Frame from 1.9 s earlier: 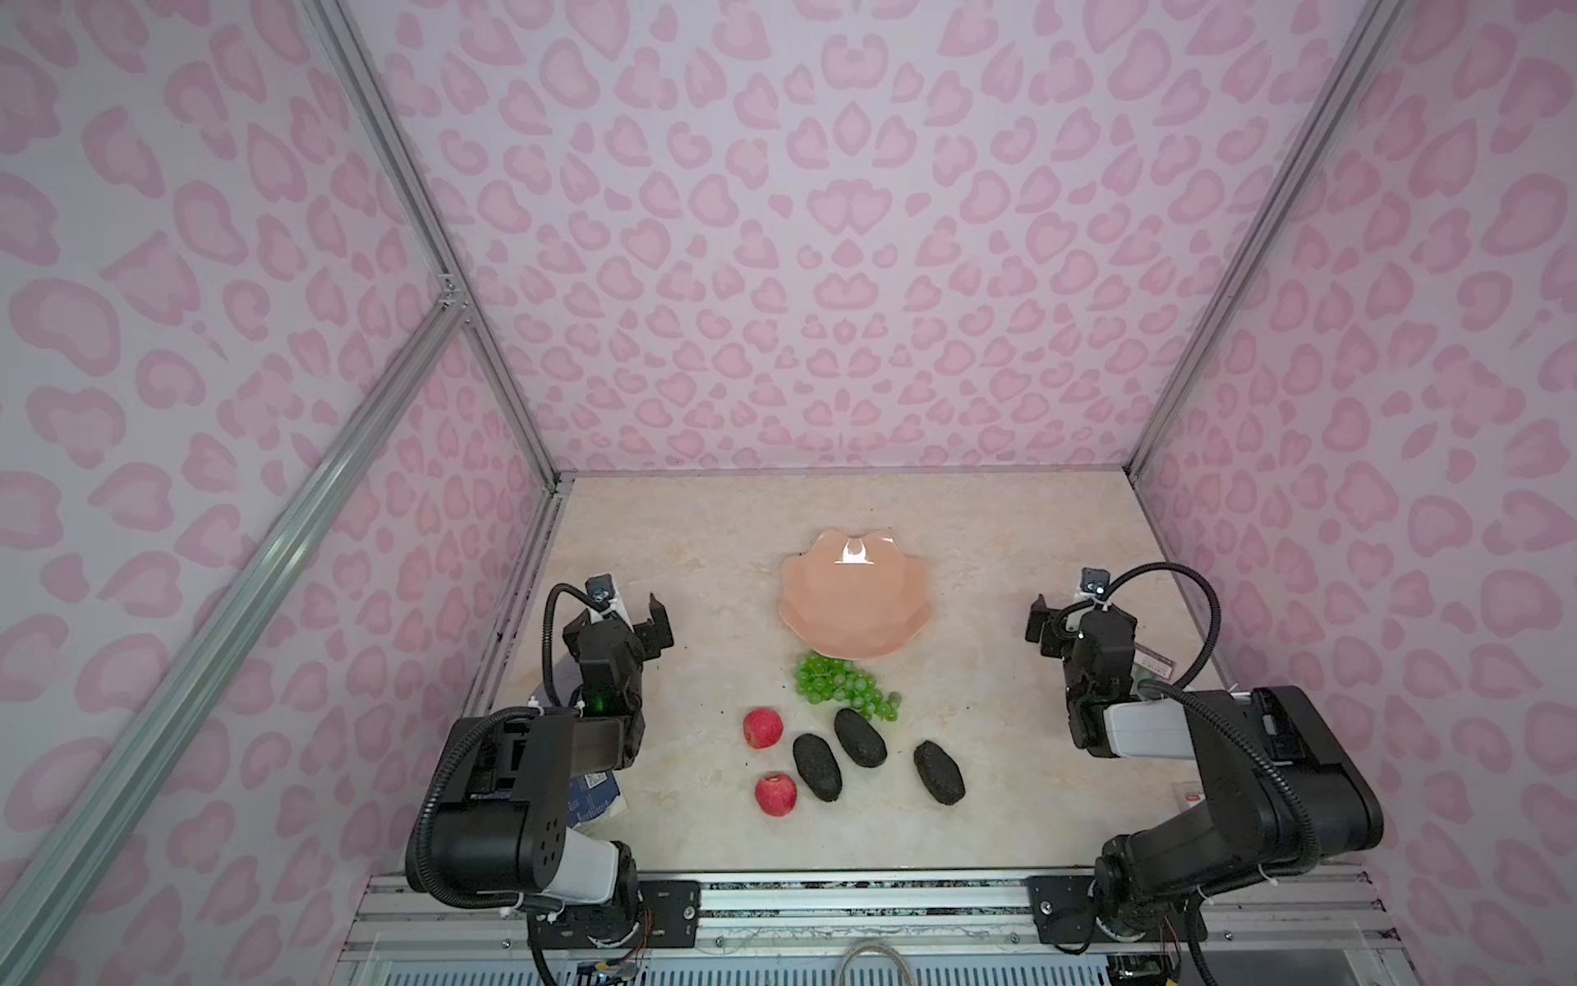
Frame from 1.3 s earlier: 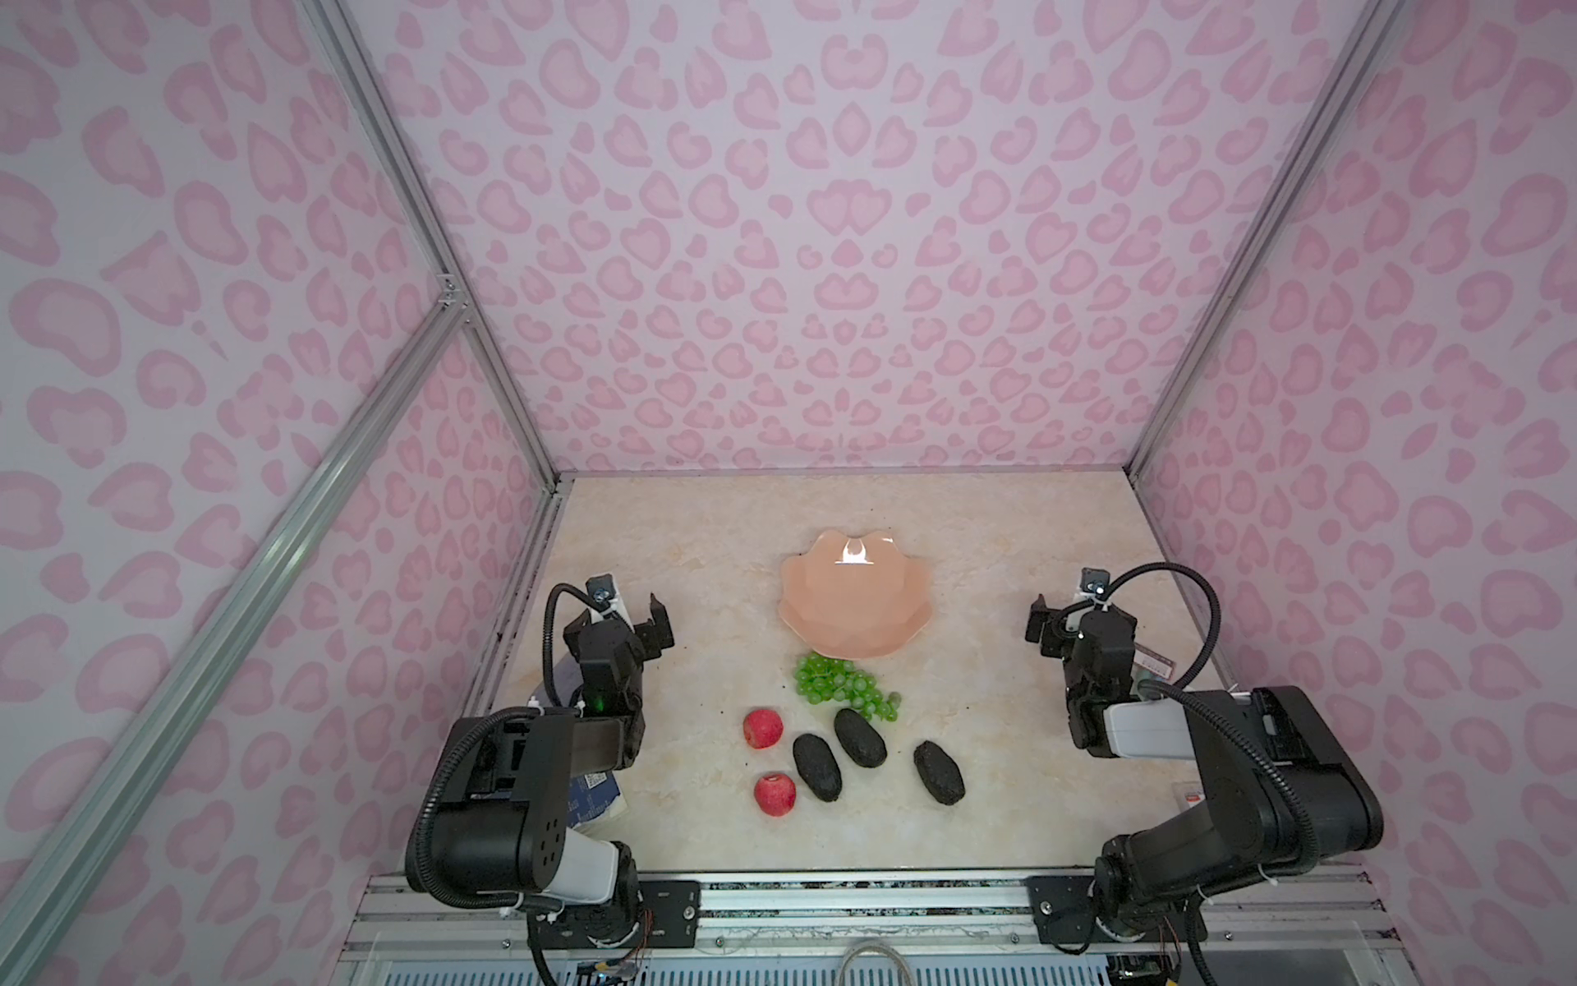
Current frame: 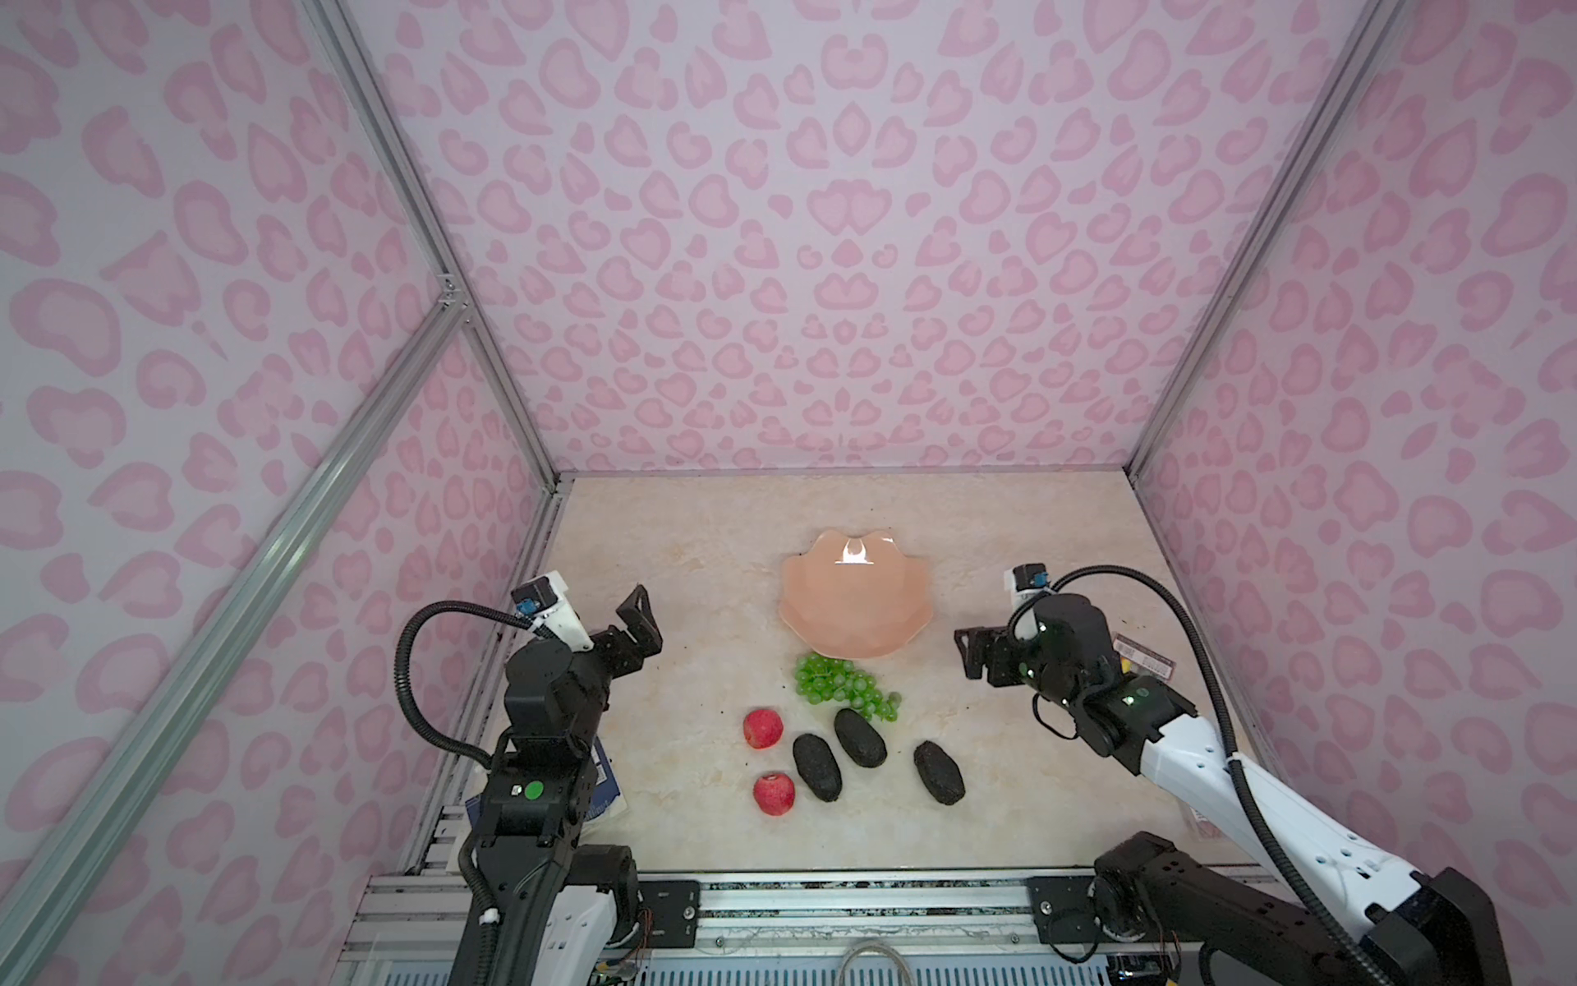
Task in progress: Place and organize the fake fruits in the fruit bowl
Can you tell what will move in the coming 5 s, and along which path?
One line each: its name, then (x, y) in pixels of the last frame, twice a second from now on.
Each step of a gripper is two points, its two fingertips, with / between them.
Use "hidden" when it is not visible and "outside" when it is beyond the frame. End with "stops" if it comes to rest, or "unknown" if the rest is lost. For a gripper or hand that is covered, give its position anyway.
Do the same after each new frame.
dark avocado: (939, 772) (939, 772) (936, 772) (912, 703) (878, 653) (844, 604) stops
red apple: (761, 727) (761, 727) (761, 727) (761, 727) (761, 727) (761, 727) (761, 727) (761, 727) (755, 721) (768, 672) hidden
robot's left gripper: (578, 613)/(643, 590) (596, 663)/(657, 640) (598, 671)/(660, 647) (602, 673)/(662, 648) (628, 676)/(686, 657) (667, 705)/(716, 686) (703, 727)/(751, 714) (719, 734)/(765, 723) (732, 729)/(769, 722) (751, 690)/(776, 687) (797, 607)/(822, 608)
robot's right gripper: (956, 635)/(1012, 631) (919, 762)/(970, 747) (914, 765)/(943, 757) (895, 687)/(918, 681) (851, 600)/(872, 597) (824, 594)/(849, 589) (849, 564)/(895, 559) (905, 545)/(962, 545) (920, 539)/(979, 541) (928, 540)/(987, 543) (936, 550)/(995, 555)

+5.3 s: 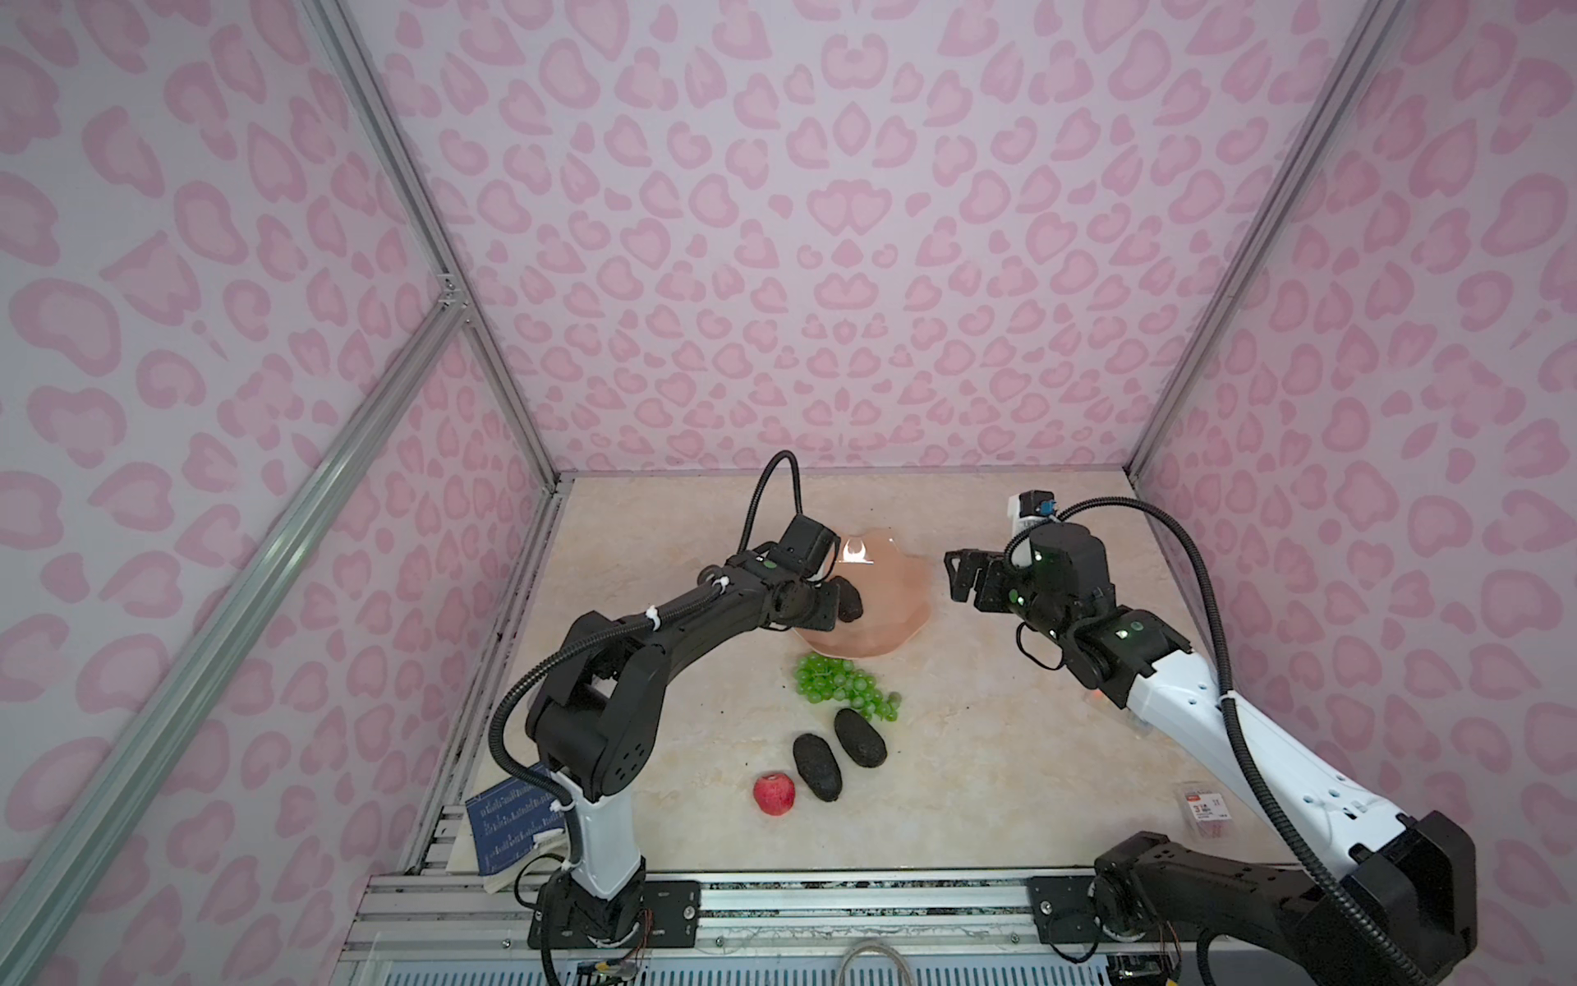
dark avocado: (860, 737) (860, 737) (860, 737) (862, 736) (864, 735) (893, 665) (897, 592) (876, 584) stops
robot's left gripper: (807, 608)/(832, 611) (801, 600)/(837, 606) (782, 570)/(822, 575) (670, 645)/(730, 642) (638, 683)/(699, 673) (641, 686)/(703, 675) (646, 689)/(707, 680) (673, 697)/(732, 694) stops
robot's right gripper: (947, 556)/(1007, 562) (956, 555)/(1015, 562) (924, 599)/(976, 598) (854, 731)/(893, 717) (845, 734)/(867, 726) (890, 677)/(912, 673) (883, 568)/(904, 567) (866, 579)/(897, 578) (839, 632)/(874, 624) (804, 750)/(840, 734) (802, 764)/(823, 754)

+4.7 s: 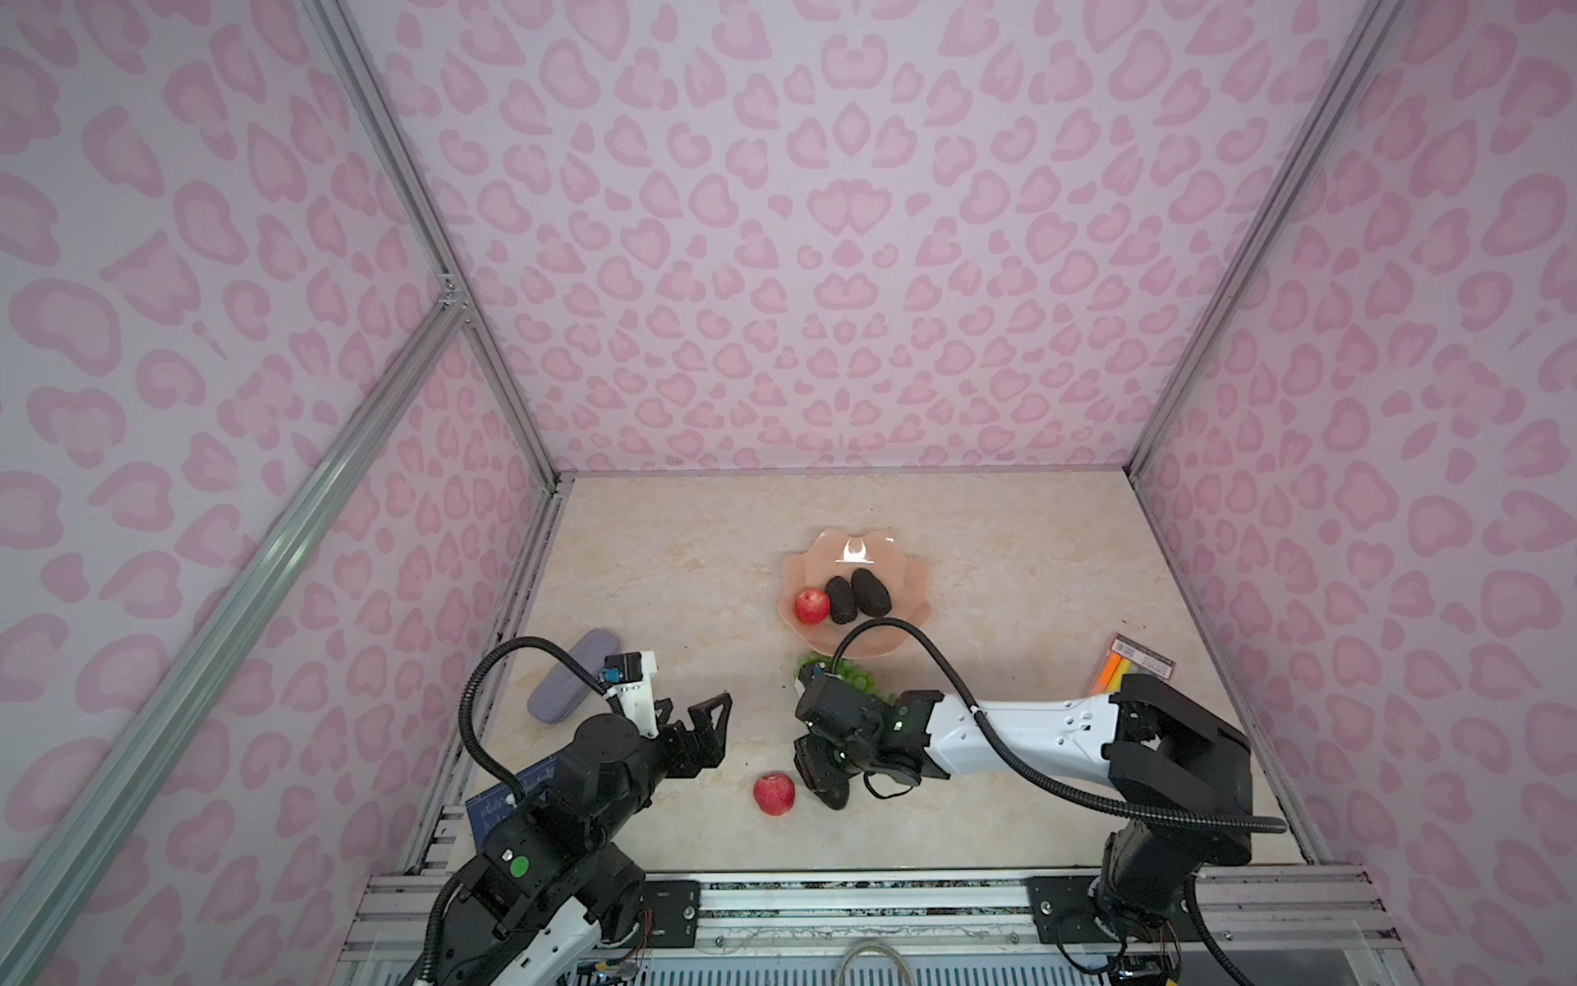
dark avocado: (823, 774) (828, 764) (834, 612) (839, 564) stops
red apple: (774, 791) (774, 791) (774, 791) (774, 791) (774, 791) (774, 791) (774, 791) (770, 788) (779, 747) hidden hidden
robot's left gripper: (672, 702)/(729, 698) (671, 704)/(727, 699) (671, 704)/(727, 699) (685, 716)/(737, 711) (714, 754)/(758, 747) (728, 771)/(771, 765) (740, 783)/(787, 784) (754, 779)/(788, 780) (775, 703)/(806, 707) (833, 613)/(864, 622) (839, 608)/(873, 619)
robot's right gripper: (797, 763)/(832, 747) (808, 744)/(824, 736) (833, 576)/(850, 563) (832, 547)/(842, 532) (815, 560)/(830, 533) (818, 529)/(858, 493) (878, 565)/(932, 541) (902, 565)/(959, 549) (906, 574)/(962, 562) (918, 600)/(974, 591) (922, 605)/(978, 596)

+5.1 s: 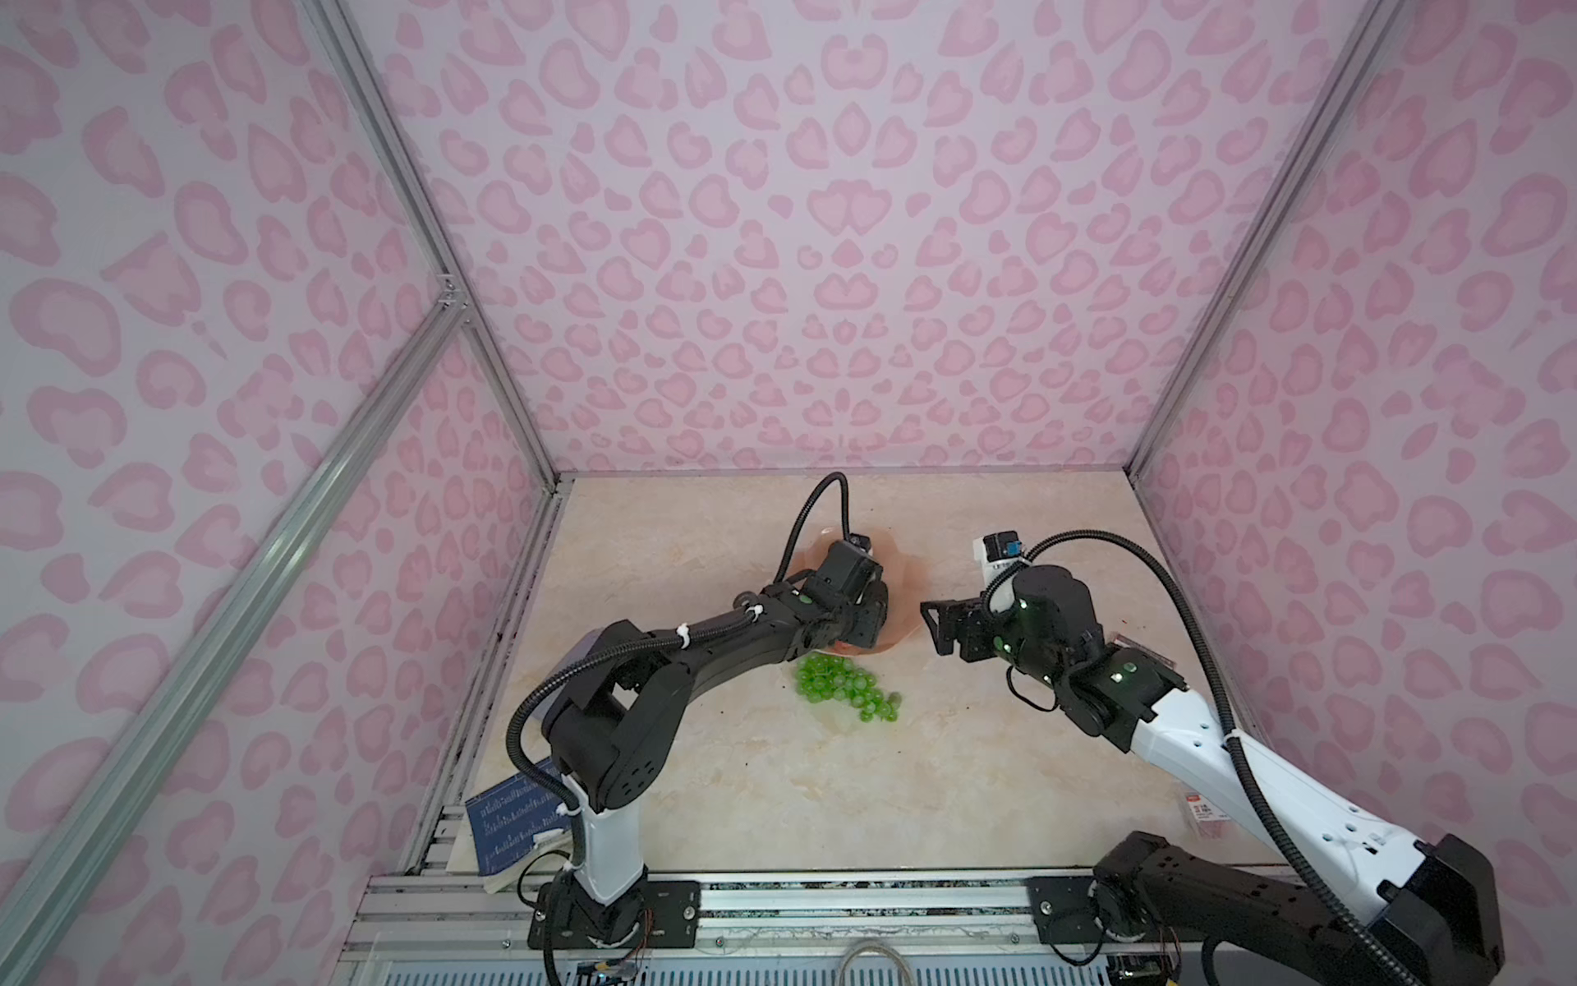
green grape bunch: (845, 685) (845, 685) (845, 685) (841, 685) (819, 704) (822, 641) (871, 567) (882, 557) (880, 566) stops
robot's left gripper: (839, 606)/(877, 618) (818, 556)/(864, 568) (690, 598)/(755, 609) (633, 655)/(698, 656) (629, 662)/(695, 661) (628, 662)/(694, 662) (628, 661)/(694, 662) (629, 661)/(696, 663) (634, 661)/(702, 664) (637, 657)/(705, 661) (660, 646)/(732, 646)
robot's right gripper: (922, 606)/(978, 597) (902, 652)/(952, 635) (857, 706)/(902, 683) (830, 698)/(868, 678) (826, 712)/(836, 704) (821, 659)/(832, 652) (881, 565)/(893, 563) (881, 562)/(894, 563) (874, 565)/(909, 570) (898, 543)/(953, 545) (1023, 611)/(1092, 620)

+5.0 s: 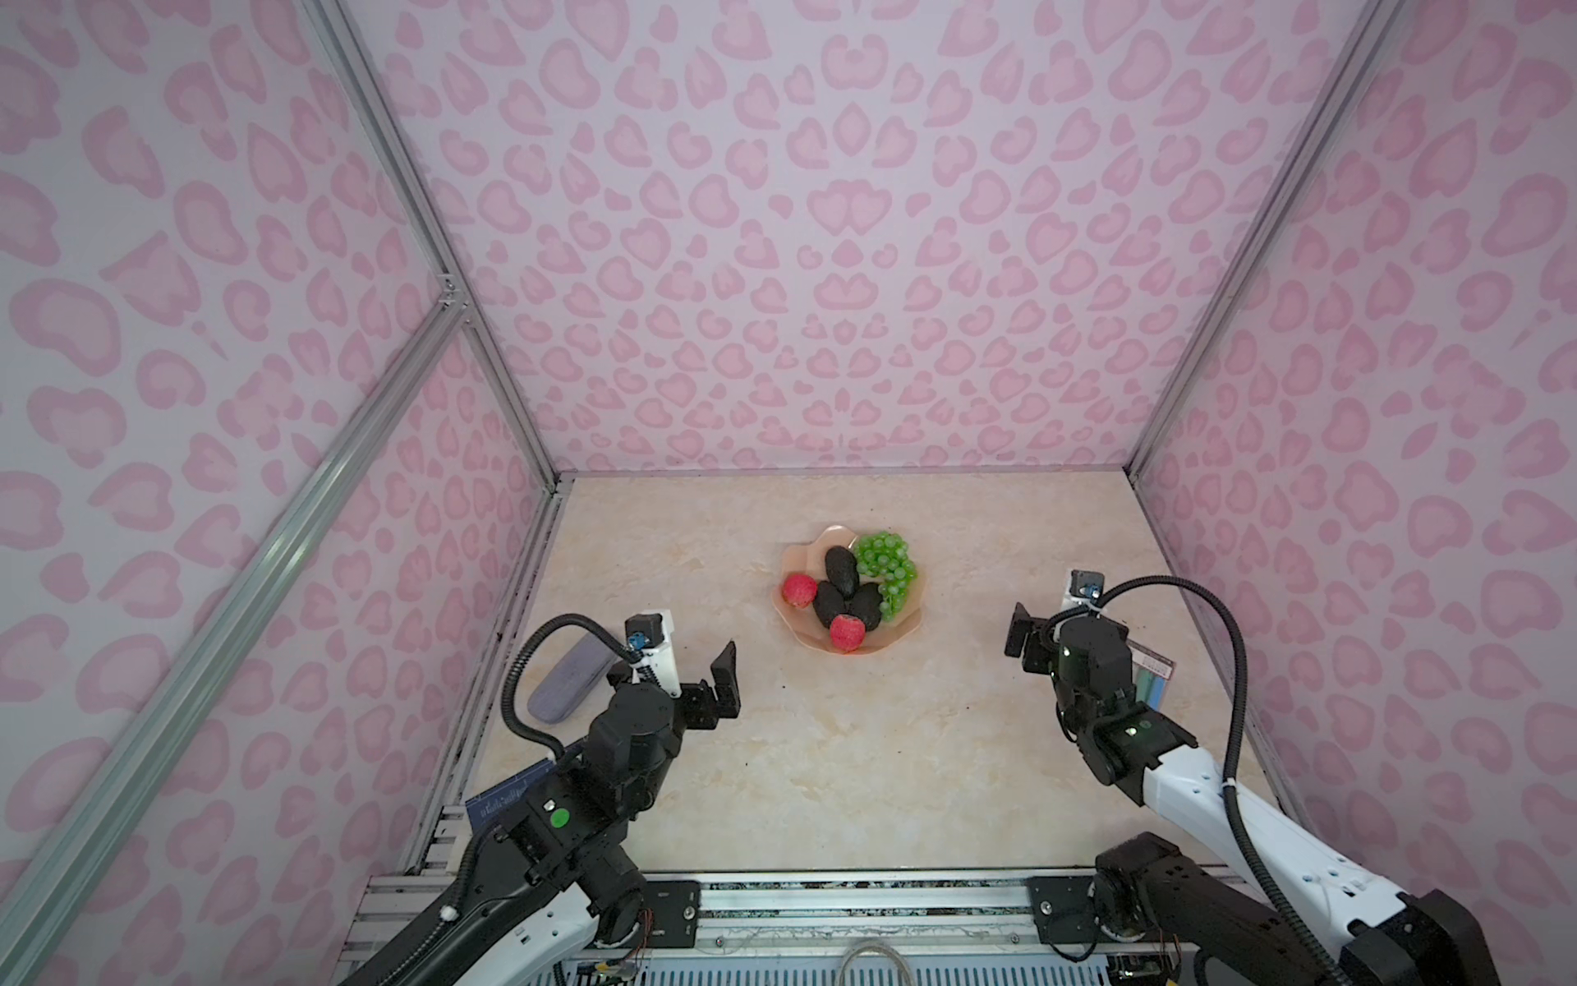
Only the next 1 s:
robot's left gripper: (660, 645)/(732, 645) (572, 658)/(641, 636) (591, 621)/(655, 608)
robot's right gripper: (1018, 607)/(1087, 615) (1055, 619)/(1123, 634) (1047, 608)/(1113, 618)

